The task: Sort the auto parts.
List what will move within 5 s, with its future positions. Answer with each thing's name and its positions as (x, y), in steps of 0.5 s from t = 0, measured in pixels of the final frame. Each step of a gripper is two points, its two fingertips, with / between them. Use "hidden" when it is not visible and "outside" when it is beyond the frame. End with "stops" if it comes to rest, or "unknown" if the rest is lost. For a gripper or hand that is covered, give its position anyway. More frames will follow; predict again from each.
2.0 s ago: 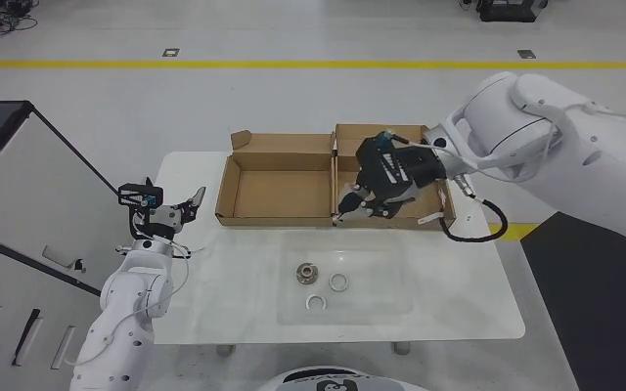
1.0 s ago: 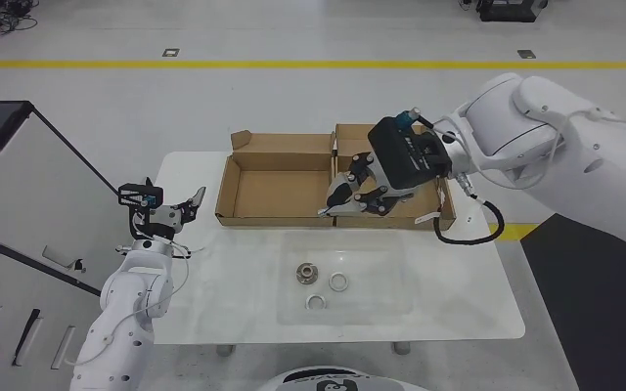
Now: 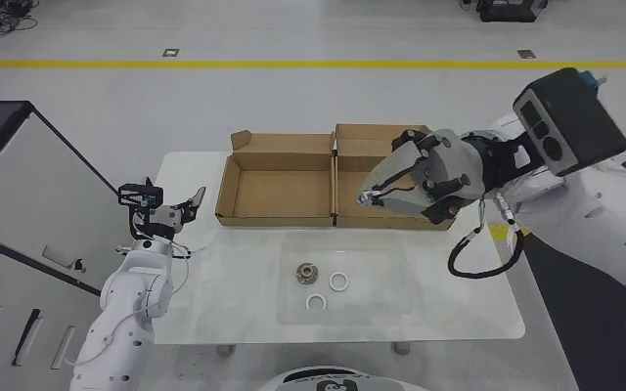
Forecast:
small silver bolt: (365, 198) (403, 227) (426, 248) (392, 239) (401, 233) (483, 216) (420, 206) (368, 210) (424, 217) (434, 196) (427, 170)
robot's right gripper: (363, 186)/(362, 184) (426, 226)/(425, 224) (439, 234)/(438, 232) (419, 230)/(418, 228) (389, 217)/(388, 215) (474, 200)/(473, 198) (419, 194)/(418, 192) (339, 198)/(339, 197) (424, 204)/(423, 202) (425, 204)/(424, 202) (413, 188)/(412, 187)

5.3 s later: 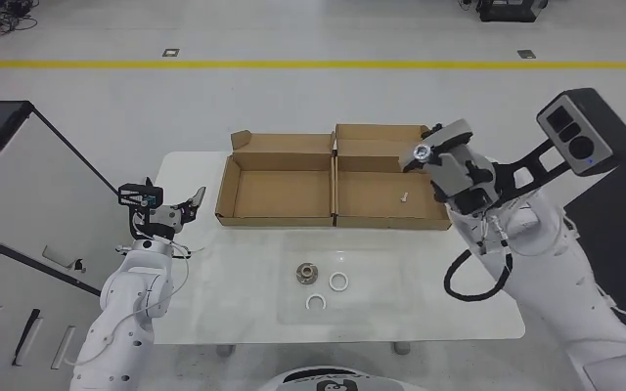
small silver bolt: (423, 153) (401, 108) (366, 75) (344, 94) (355, 109) (350, 110) hidden hidden hidden hidden hidden
robot's right gripper: (416, 146)/(415, 145) (443, 94)/(443, 93) (366, 64)/(365, 64) (337, 99)/(338, 98) (365, 101)/(365, 101) (353, 117)/(353, 116) (373, 159)/(373, 158) (382, 179)/(382, 179) (386, 190)/(386, 190) (392, 196)/(392, 195) (391, 199)/(391, 199)

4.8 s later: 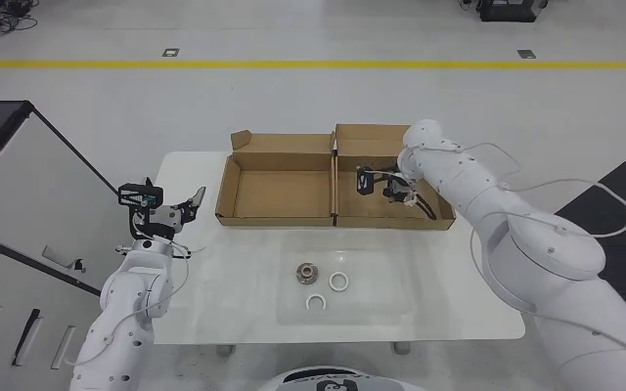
robot's left gripper: (144, 182)/(207, 190) (144, 182)/(207, 190) (144, 182)/(207, 190) (144, 182)/(207, 190) (144, 182)/(207, 190) (144, 182)/(207, 190) (144, 182)/(207, 190) (144, 182)/(207, 190) (144, 182)/(207, 190) (143, 177)/(207, 187) (192, 162)/(250, 201)
robot's right gripper: (392, 197)/(392, 197) (390, 202)/(390, 202) (389, 209)/(389, 196) (378, 203)/(378, 163) (364, 184)/(366, 137) (359, 178)/(361, 127) (375, 187)/(378, 130) (406, 205)/(409, 147) (443, 227)/(444, 167) (451, 233)/(450, 170) (451, 233)/(450, 170)

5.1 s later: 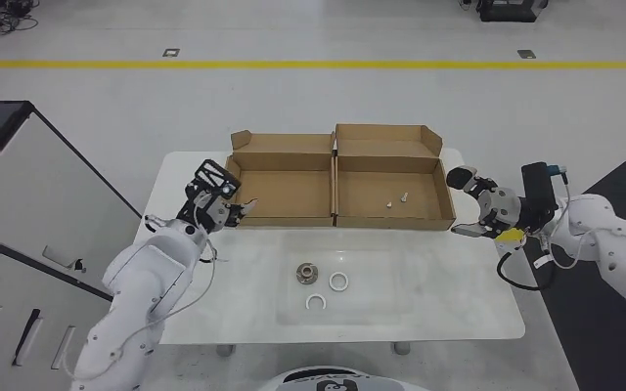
robot's left gripper: (203, 163)/(258, 204) (248, 153)/(288, 206) (290, 179)/(315, 238) (311, 206)/(329, 267) (322, 220)/(334, 282) (335, 225)/(344, 288) (335, 225)/(344, 288) (334, 228)/(342, 290) (345, 233)/(350, 296) (351, 249)/(352, 287) (342, 255)/(344, 284)

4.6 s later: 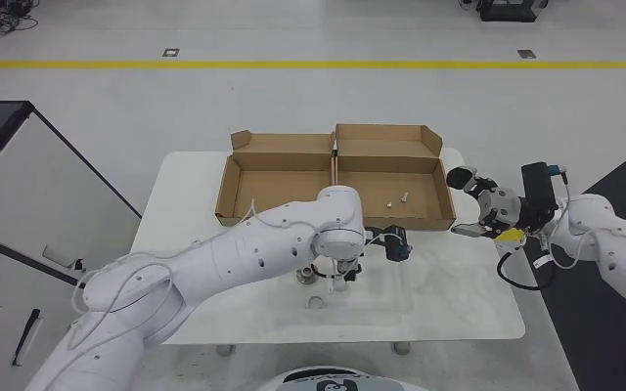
white plastic ring: (338, 282) (338, 282) (338, 282) (338, 282) (338, 282) (340, 281) (344, 279) (347, 266) (334, 239) (311, 226) (312, 220)
robot's left gripper: (350, 251)/(351, 284) (343, 256)/(344, 285) (340, 263)/(341, 289) (338, 262)/(339, 287) (338, 265)/(339, 288) (338, 267)/(339, 286) (344, 272)/(344, 273) (347, 258)/(347, 259) (335, 227)/(335, 228) (312, 218)/(312, 219) (319, 202)/(319, 203)

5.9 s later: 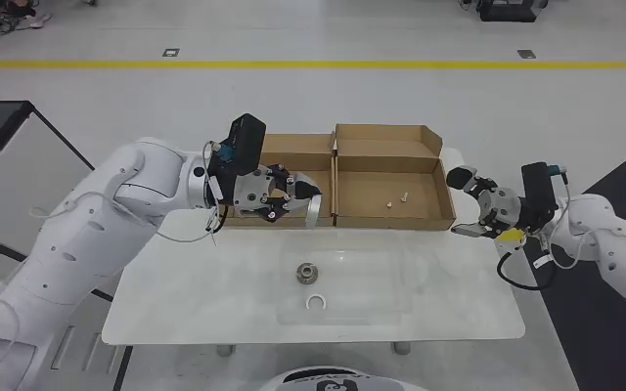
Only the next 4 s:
white plastic ring: (313, 210) (294, 197) (275, 184) (253, 185) (228, 196) (213, 206) (229, 204) (210, 182) (210, 182)
robot's left gripper: (320, 197)/(320, 199) (321, 197)/(321, 198) (303, 172)/(302, 174) (250, 157)/(249, 159) (272, 173)/(272, 175) (209, 177)/(208, 179) (249, 183)/(249, 185) (224, 160)/(223, 161) (224, 160)/(223, 162)

